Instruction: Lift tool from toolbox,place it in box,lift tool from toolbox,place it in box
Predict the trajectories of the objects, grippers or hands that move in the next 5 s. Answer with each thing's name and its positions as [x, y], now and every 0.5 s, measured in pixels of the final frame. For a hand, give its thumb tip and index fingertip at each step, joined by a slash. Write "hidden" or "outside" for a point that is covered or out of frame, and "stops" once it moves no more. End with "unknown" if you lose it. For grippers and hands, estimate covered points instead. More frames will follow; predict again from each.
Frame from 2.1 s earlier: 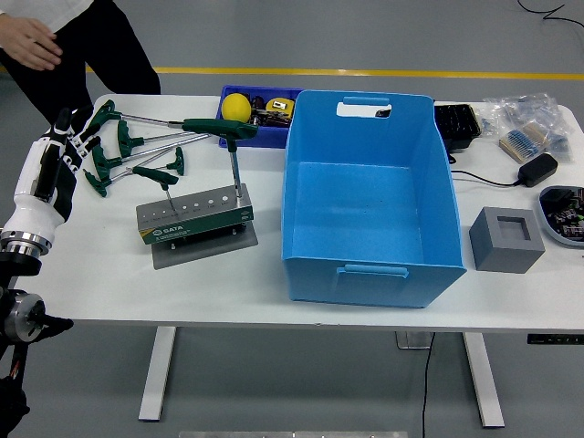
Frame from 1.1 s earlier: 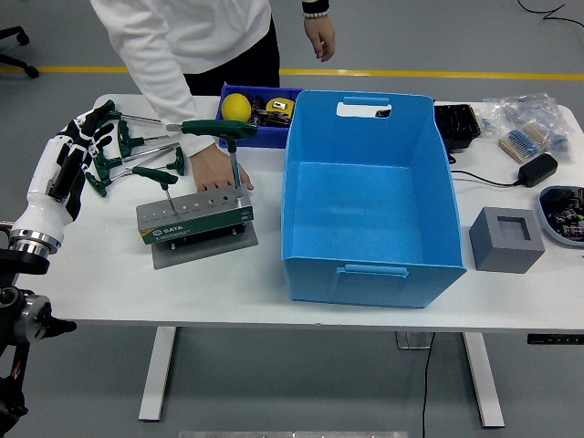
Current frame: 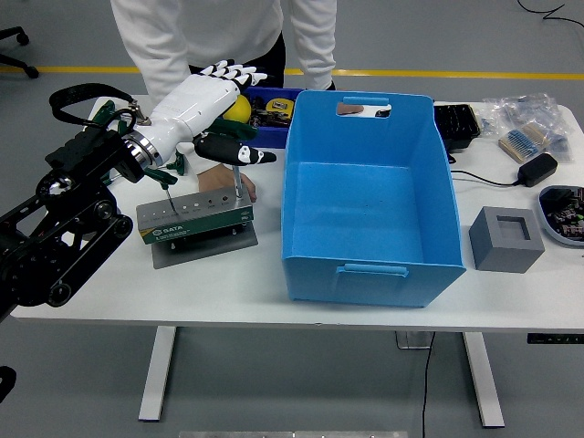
large green T-handle hex key: [226, 151] [226, 151] [227, 152] [227, 153] [226, 153] [226, 153] [228, 151] [231, 137] [239, 105] [271, 70] [330, 105]
white and black robot hand: [275, 158]/[266, 77] [270, 155]/[262, 90] [262, 162]/[247, 118] [265, 158]/[243, 120] [259, 162]/[236, 128] [255, 164]/[232, 141] [258, 156]/[233, 140] [256, 137]/[236, 125] [253, 100]/[242, 90] [280, 66]/[283, 55] [338, 107]/[356, 99]
human hand on the left: [255, 200]/[240, 203] [253, 199]/[240, 203] [253, 199]/[240, 203] [253, 199]/[240, 203] [252, 198]/[240, 203] [252, 198]/[240, 203] [254, 199]/[240, 203] [256, 199]/[242, 202] [255, 192]/[241, 199] [243, 185]/[229, 194] [228, 181]/[217, 190]

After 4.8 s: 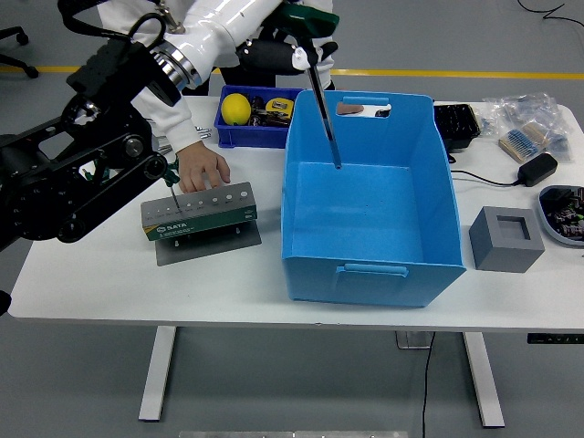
large green T-handle hex key: [308, 57] [363, 179] [302, 213] [297, 214] [296, 209] [370, 235] stops
white and black robot hand: [316, 58]/[334, 47] [372, 179]/[388, 177] [387, 169]/[396, 115] [366, 144]/[373, 77] [268, 133]/[264, 78] [237, 170]/[227, 135] [224, 193]/[207, 166] [211, 209]/[188, 187] [200, 211]/[173, 192] [198, 213]/[169, 193] [199, 214]/[168, 193]
human hand on the left: [228, 181]/[217, 190] outside outside [207, 189]/[195, 196] [208, 190]/[195, 197] [208, 190]/[195, 197] [209, 190]/[195, 197] [209, 190]/[195, 197] [209, 190]/[195, 197] [206, 190]/[192, 197] [203, 192]/[185, 196]
human hand on the right: [339, 110]/[362, 109] [339, 110]/[362, 109] [339, 110]/[362, 109] [367, 93]/[376, 117] [326, 236]/[339, 251] [363, 201]/[374, 212] [365, 103]/[376, 127] [370, 49]/[379, 70] [339, 111]/[362, 111] stops

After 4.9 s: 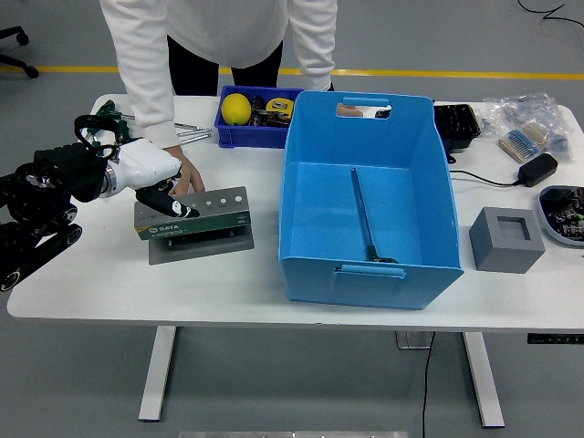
small green T-handle hex key: [165, 187] [169, 186] [174, 182] [192, 141] [224, 114] [303, 148] [339, 202] [335, 252] [326, 252] stops
white and black robot hand: [198, 214]/[167, 193] [203, 211]/[170, 189] [199, 214]/[171, 185] [214, 165]/[186, 143] [243, 131]/[215, 115] [319, 172]/[293, 151] [337, 245]/[344, 200] [344, 228]/[354, 171] [289, 131]/[290, 79] [178, 91]/[189, 78] [95, 126]/[120, 134]
human hand on the left: [203, 192]/[184, 196] [205, 193]/[188, 197] [207, 193]/[191, 198] [204, 190]/[187, 195] [178, 158]/[160, 165] [86, 44]/[62, 51] outside outside outside outside outside
human hand on the right: [339, 111]/[362, 113] [339, 111]/[362, 113] [339, 111]/[362, 113] [339, 111]/[362, 113] [339, 111]/[362, 112] [313, 98]/[331, 101] [176, 57]/[188, 65] [47, 59]/[59, 64] outside outside outside

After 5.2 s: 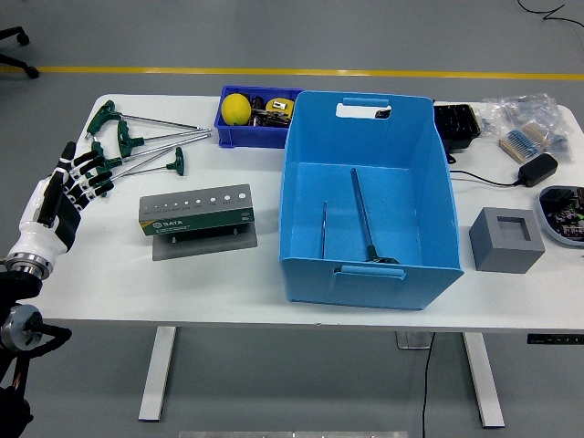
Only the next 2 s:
white and black robot hand: [72, 143]/[97, 154] [43, 125]/[75, 132] [62, 116]/[93, 123] [55, 117]/[86, 122] [55, 113]/[86, 116]

